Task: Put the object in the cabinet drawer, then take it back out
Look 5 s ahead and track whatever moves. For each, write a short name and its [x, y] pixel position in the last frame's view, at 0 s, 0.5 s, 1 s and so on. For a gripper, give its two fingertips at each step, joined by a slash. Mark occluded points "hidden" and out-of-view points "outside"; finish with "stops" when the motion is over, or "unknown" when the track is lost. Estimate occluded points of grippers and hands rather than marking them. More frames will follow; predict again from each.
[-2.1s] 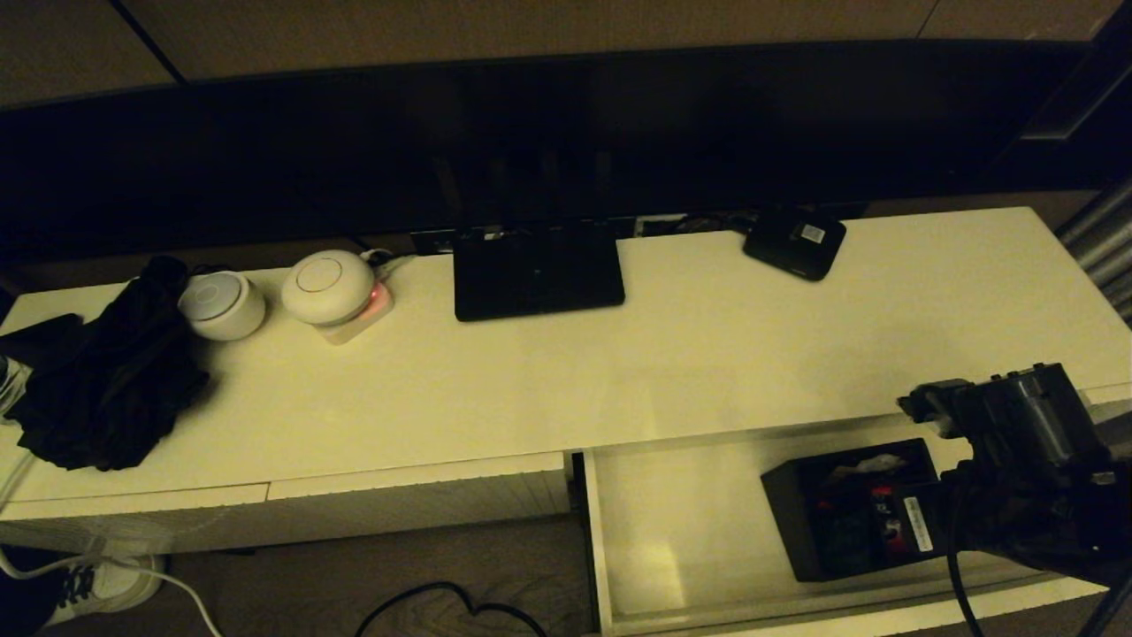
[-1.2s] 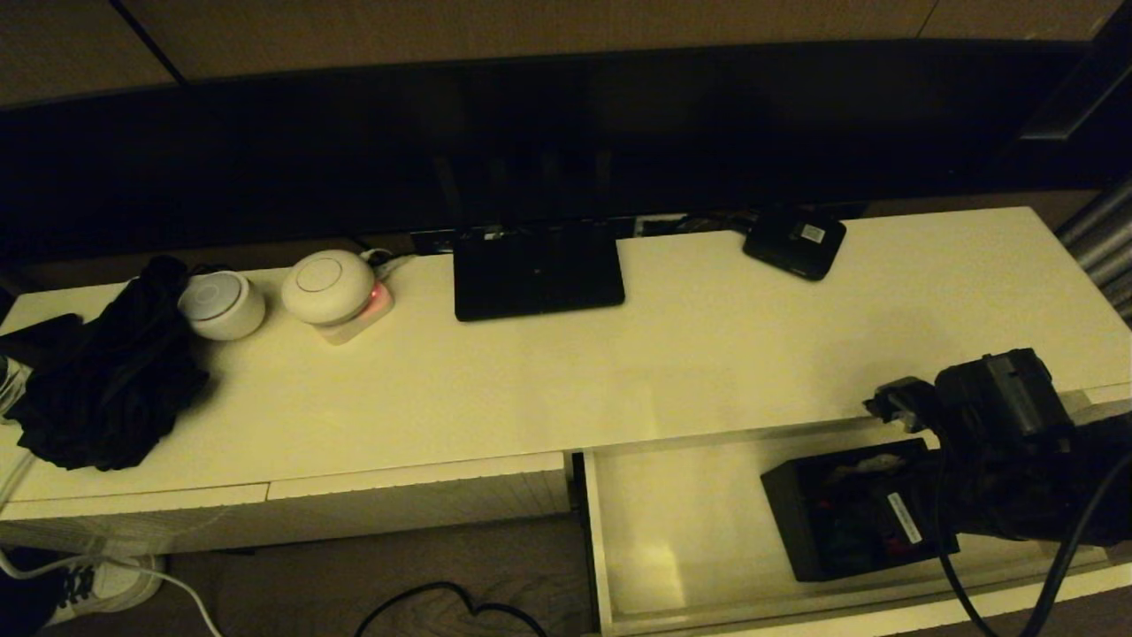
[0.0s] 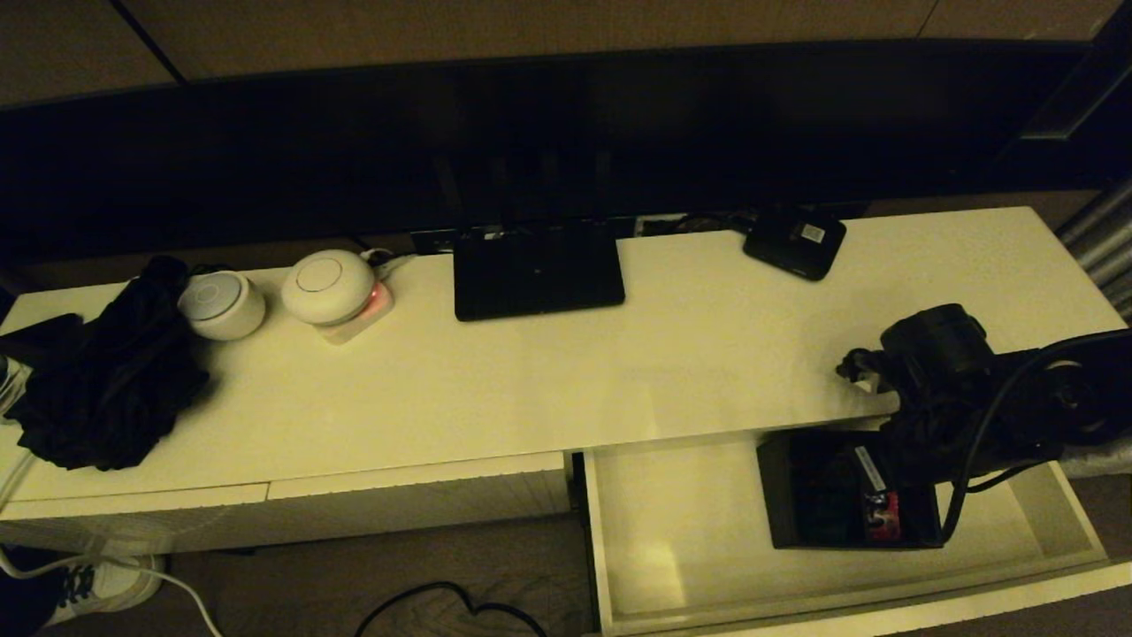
robot's right gripper: [821, 483]/[900, 464] [824, 467]/[907, 450] [828, 470]/[921, 471] [820, 484]/[914, 498] [818, 489]/[911, 503] [815, 496]/[906, 506] [806, 493]/[894, 500] [805, 497]/[893, 504] [809, 507]/[899, 515] [829, 512]/[885, 517] [856, 518]/[858, 518]

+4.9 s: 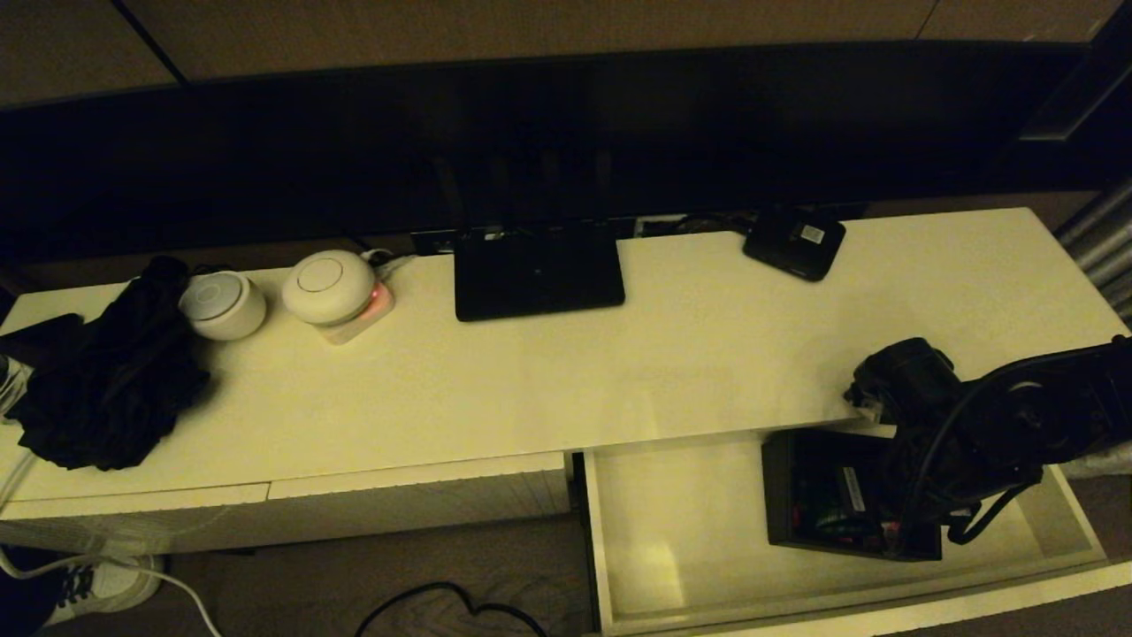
black organizer box: [853, 494] [856, 488] [859, 482] [867, 487] [878, 505] [881, 511] [891, 503] [903, 492] [913, 466] [917, 449] [914, 459]
robot's right gripper: [857, 518]/[859, 518] [854, 517]/[856, 517] [862, 495]/[864, 495] [872, 490]/[873, 490] [884, 514]/[887, 514] [888, 525]/[890, 525] [899, 516]/[901, 516] [911, 505]/[914, 504] [920, 467]/[923, 467] [911, 417]/[913, 417] [910, 441]/[913, 441]

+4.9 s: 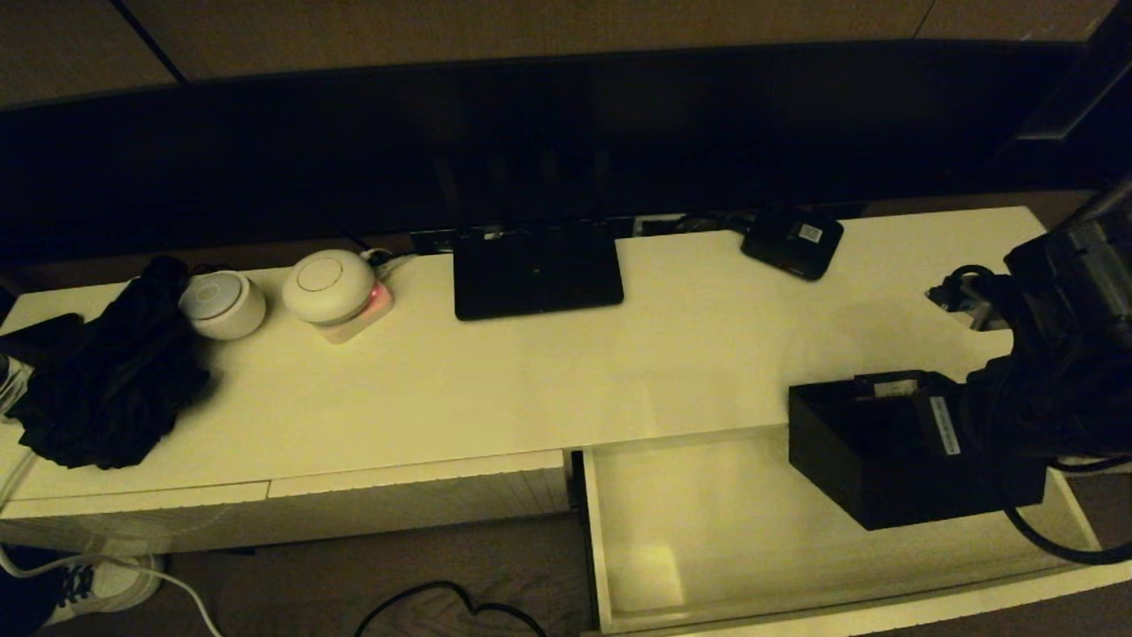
black organizer box: [914, 449] [918, 480] [936, 478] [939, 430] [901, 376] [863, 322] [838, 303] [835, 311] [838, 322] stops
robot's right gripper: [908, 424]/[910, 424] [923, 471]/[925, 471] [945, 470]/[948, 470] [959, 411]/[961, 411] [905, 343]/[908, 343] [866, 301]/[869, 301] [847, 299]/[850, 299] [845, 312]/[847, 312] [849, 325]/[852, 325] [834, 322]/[883, 319] [844, 300]/[930, 286]

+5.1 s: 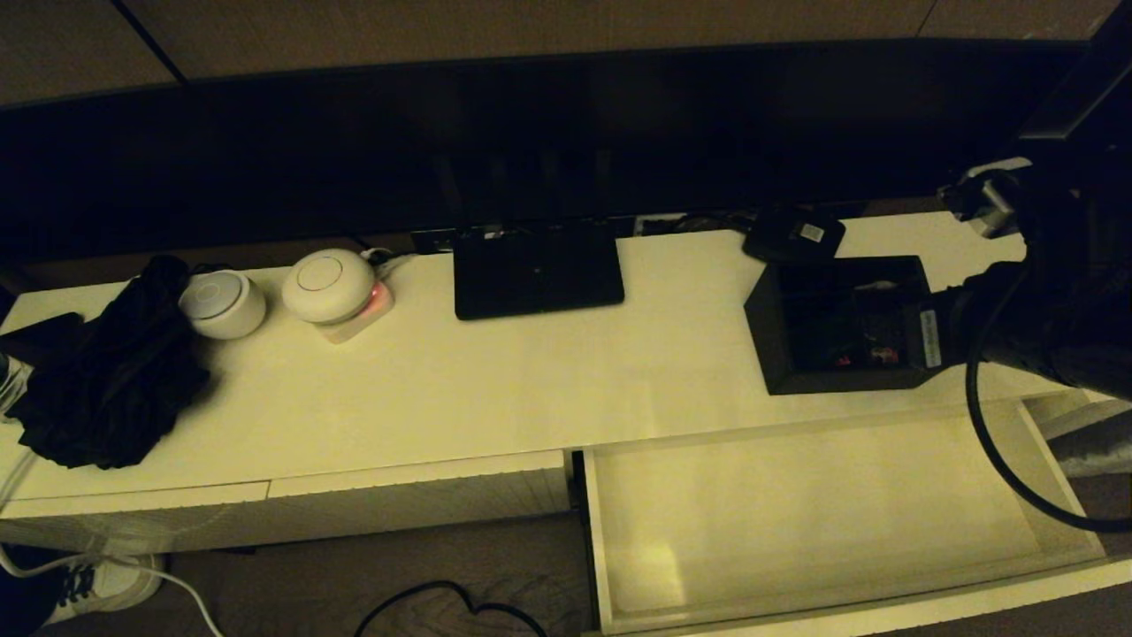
robot's right gripper: [853, 318]/[945, 297] [911, 471]/[987, 426] [992, 574]/[994, 571] outside outside outside outside outside outside outside [802, 632]/[802, 629]

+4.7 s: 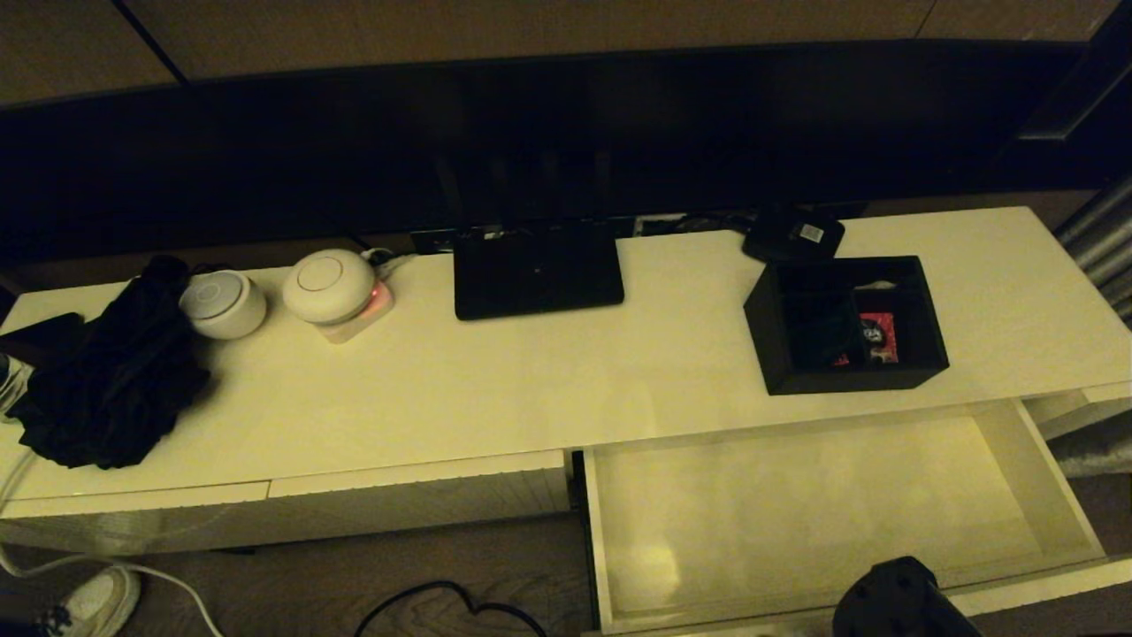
white cabinet drawer: [835, 524] [828, 497] [820, 468] [811, 439] [803, 415] [799, 401] stops
robot's right gripper: outside [798, 602]/[798, 599] [793, 554]/[793, 552] [770, 515]/[770, 513] [759, 479]/[759, 477] [756, 454]/[757, 453] [775, 464]/[776, 462] [870, 488]/[870, 486] [1092, 545]/[1093, 543] outside outside

